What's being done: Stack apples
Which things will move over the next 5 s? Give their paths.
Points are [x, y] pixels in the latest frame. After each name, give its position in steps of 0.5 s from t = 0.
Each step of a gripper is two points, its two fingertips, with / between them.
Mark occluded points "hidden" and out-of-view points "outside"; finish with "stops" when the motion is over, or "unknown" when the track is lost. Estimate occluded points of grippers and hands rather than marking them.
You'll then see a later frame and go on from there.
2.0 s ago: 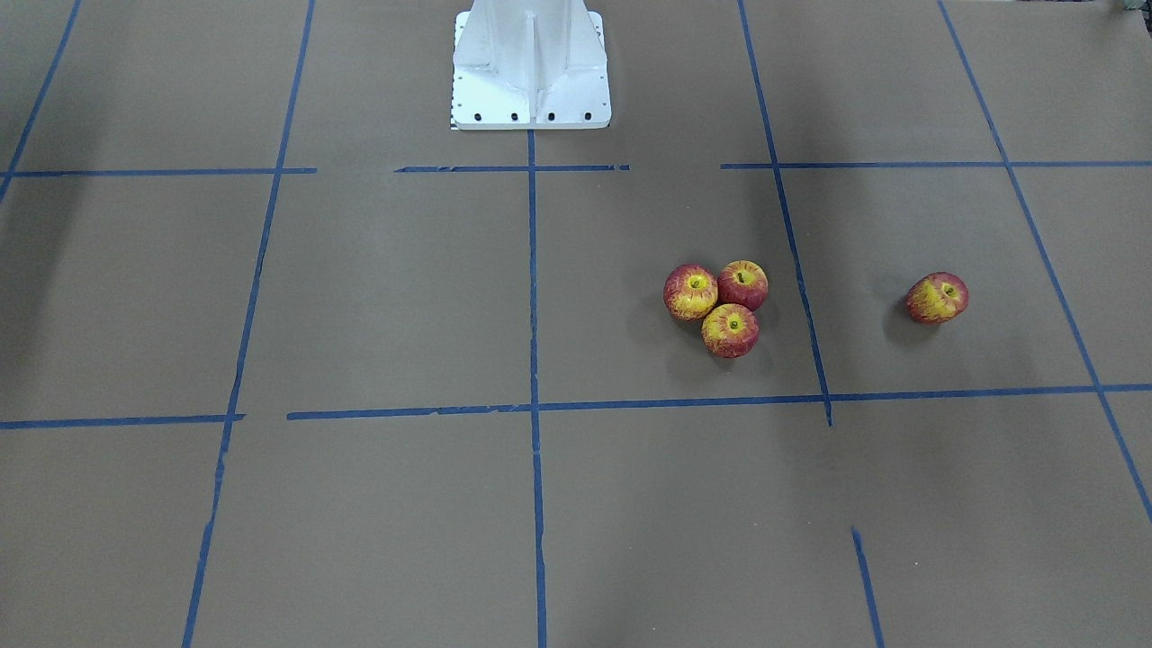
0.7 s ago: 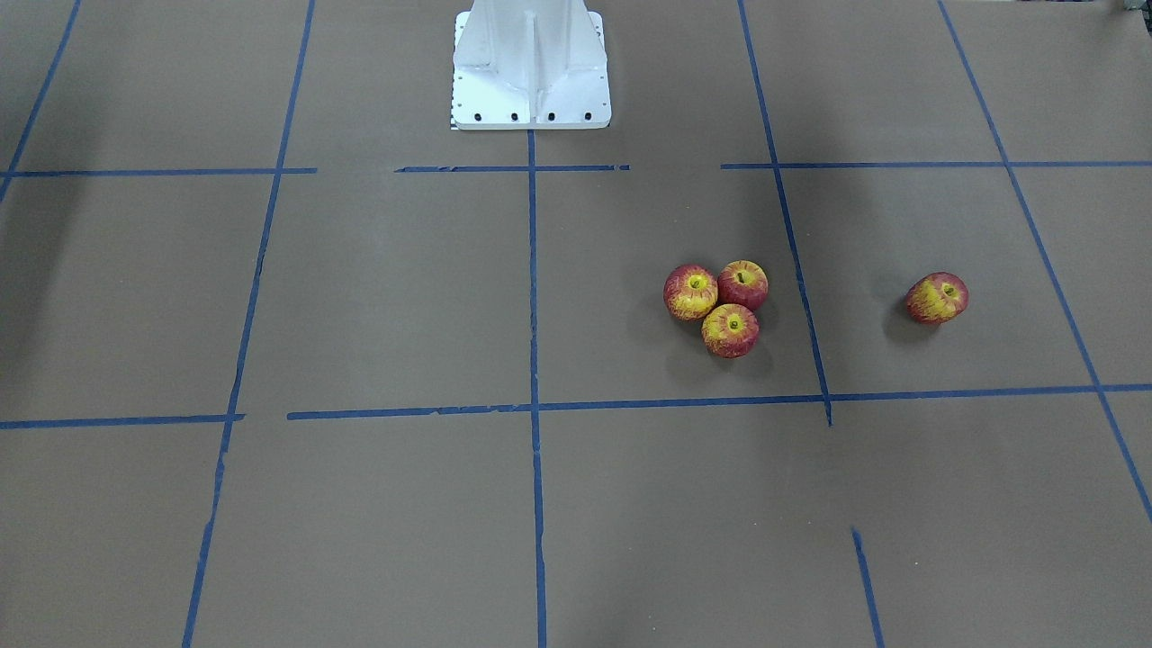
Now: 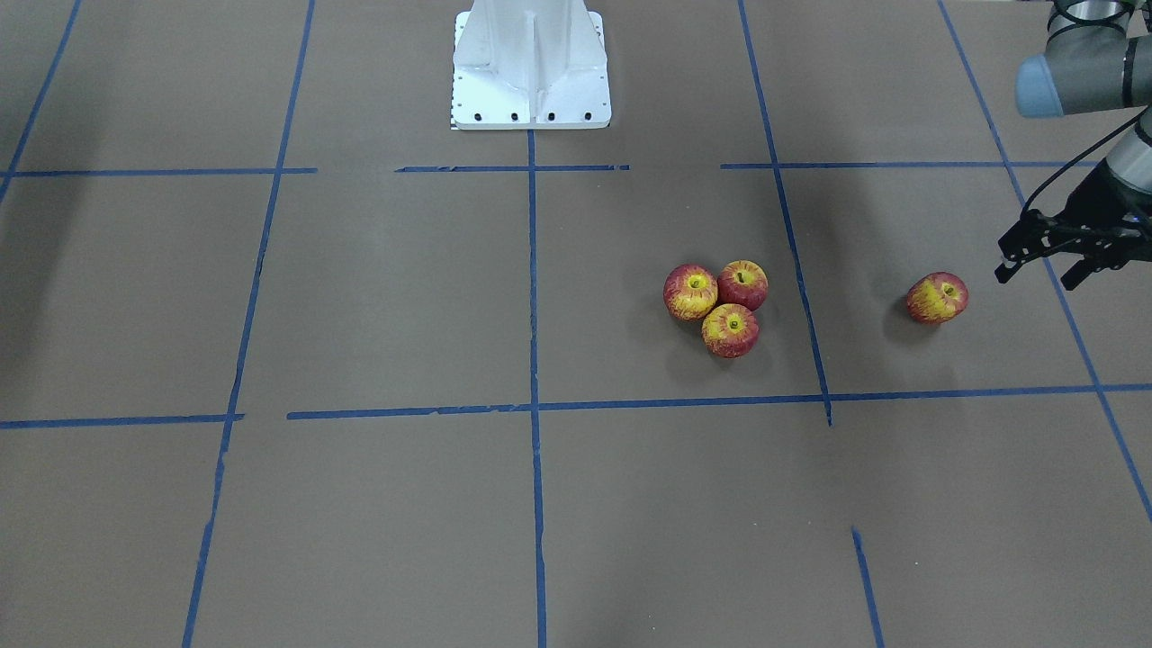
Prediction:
red-yellow apple: [936, 297] [936, 297] [936, 297] [936, 297] [936, 297] [923, 290] [903, 278] [883, 267] [837, 273] [790, 281] [750, 285]
robot's left gripper: [1066, 284]/[1003, 277] [1008, 307]/[949, 301] [978, 304]/[921, 298] [965, 304]/[910, 299] [959, 302]/[905, 297] [947, 300]/[900, 295] [931, 276]/[890, 270] [894, 264]/[850, 263] [805, 268]/[761, 274] [768, 275]/[726, 286] [757, 280]/[716, 292]

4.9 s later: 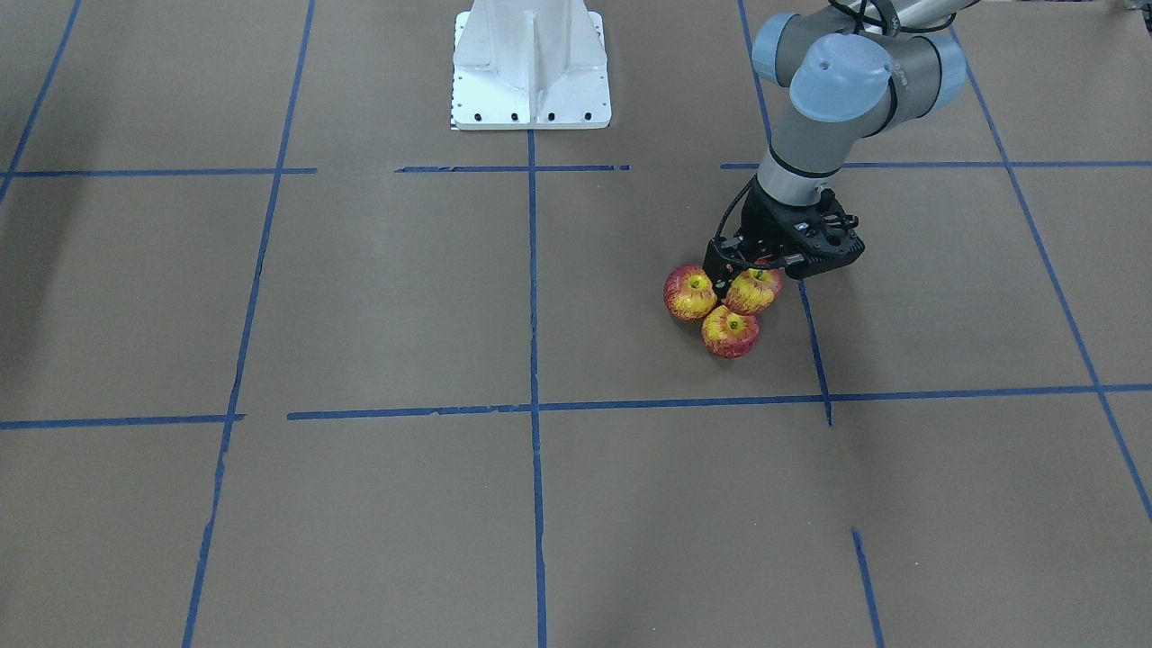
robot's left gripper: [760, 281]/[719, 293] [749, 277]/[709, 289] [748, 275]/[703, 286] [760, 271]/[704, 284] [814, 289]/[753, 300] [922, 298]/[853, 297] [1121, 269]/[1042, 257] outside/[1138, 199] outside/[1133, 184] outside outside

